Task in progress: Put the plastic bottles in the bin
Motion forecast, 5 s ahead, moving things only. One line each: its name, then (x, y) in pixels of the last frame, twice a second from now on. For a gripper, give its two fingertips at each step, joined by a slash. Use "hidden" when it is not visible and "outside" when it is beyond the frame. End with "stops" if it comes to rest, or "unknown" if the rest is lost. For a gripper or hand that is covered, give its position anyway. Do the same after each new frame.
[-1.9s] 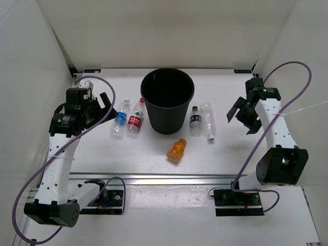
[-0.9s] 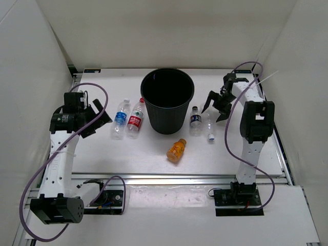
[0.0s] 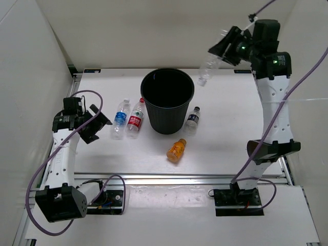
clear unlabeled bottle: (213, 58) (166, 94) (170, 99) (171, 100) (171, 100) (171, 100) hidden hidden hidden hidden hidden
small black-label bottle: (192, 121) (192, 121) (192, 121) (192, 121) (197, 125) (212, 70) (185, 90) (172, 102) stops
blue-label bottle: (120, 119) (120, 119) (120, 119) (120, 119) (120, 119) (120, 119) (120, 119) (121, 119) (121, 119) (113, 54) (154, 93)
robot's left gripper: (98, 136)/(110, 124) (102, 132)/(113, 118) (109, 133)/(119, 120) (114, 128)/(125, 116) (110, 129)/(122, 118) (109, 143)/(120, 130) (103, 122)/(116, 110) (113, 119)/(126, 112) (117, 122)/(125, 118) (109, 66)/(118, 59) (160, 80)/(177, 76)
robot's right gripper: (209, 51)/(217, 56) (174, 66)/(190, 72) (212, 96)/(223, 108) (195, 105)/(205, 115) (191, 119)/(195, 123) (216, 69)/(222, 75) (168, 72)/(182, 77) (183, 80)/(199, 83) (183, 92)/(199, 94) (181, 97)/(196, 99) (187, 97)/(202, 101)

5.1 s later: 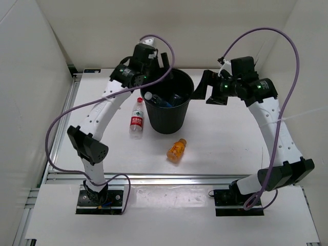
blue-label bottle: (162, 103) (161, 96) (161, 96) (161, 96) (161, 96) (161, 96) (161, 96) (161, 96) (161, 94) stops
red-label bottle: (137, 118) (137, 118) (137, 118) (137, 118) (136, 118) (132, 114) (129, 71) (178, 88) (171, 89) stops
orange bottle: (176, 151) (176, 151) (176, 151) (176, 151) (176, 151) (176, 151) (176, 151) (176, 151) (176, 151) (173, 155) (168, 155)
robot's left gripper: (153, 78)/(171, 74) (105, 98)/(117, 88) (121, 114)/(131, 105) (127, 117)/(136, 108) (133, 117)/(141, 109) (127, 125)/(132, 119) (125, 56)/(132, 52) (162, 81)/(175, 78) (91, 78)/(109, 71) (89, 100)/(107, 92) (88, 106)/(106, 97)
robot's right gripper: (191, 97)/(206, 101) (196, 100)/(211, 106) (195, 101)/(209, 107) (200, 101)/(213, 108) (201, 103)/(214, 111) (200, 105)/(214, 113) (199, 109)/(212, 117) (198, 111)/(210, 121) (188, 134)/(196, 150) (174, 143)/(184, 157) (169, 142)/(179, 154)

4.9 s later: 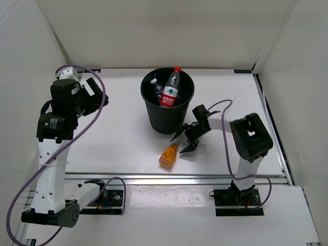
orange bottle: (169, 156) (165, 153) (170, 159) (179, 167) (182, 171) (177, 165) (181, 141) (202, 133) (220, 141) (228, 143) (230, 142)
robot's left gripper: (88, 105)/(106, 96) (88, 107)/(106, 98) (83, 113)/(101, 105) (83, 122)/(101, 112) (84, 126)/(101, 116) (83, 127)/(100, 117) (81, 133)/(99, 123) (82, 137)/(100, 127) (85, 140)/(103, 131) (89, 141)/(106, 132) (90, 141)/(107, 132)
robot's right gripper: (171, 142)/(179, 153) (159, 147)/(171, 159) (163, 156)/(171, 163) (181, 127)/(181, 127) (181, 153)/(196, 168) (177, 167)/(192, 180) (169, 155)/(182, 168) (177, 134)/(191, 146) (214, 134)/(232, 141) (225, 143)/(242, 151) (223, 138)/(239, 148)

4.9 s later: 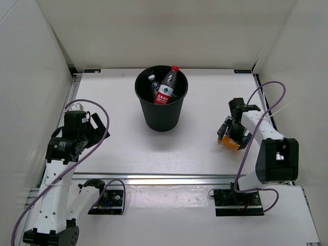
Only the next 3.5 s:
orange bottle: (230, 142) (231, 139) (231, 138) (231, 140) (230, 142) (211, 84) (180, 64) (158, 91)
robot's left gripper: (90, 141)/(107, 132) (91, 141)/(108, 132) (91, 141)/(108, 132) (91, 142)/(108, 133) (91, 143)/(109, 135) (92, 140)/(110, 132) (92, 135)/(109, 126) (92, 136)/(109, 126)
robot's right gripper: (223, 140)/(239, 149) (225, 123)/(241, 133) (227, 126)/(240, 138) (227, 131)/(237, 144) (227, 142)/(234, 151) (209, 77)/(217, 89) (165, 63)/(174, 71) (155, 71)/(167, 79)

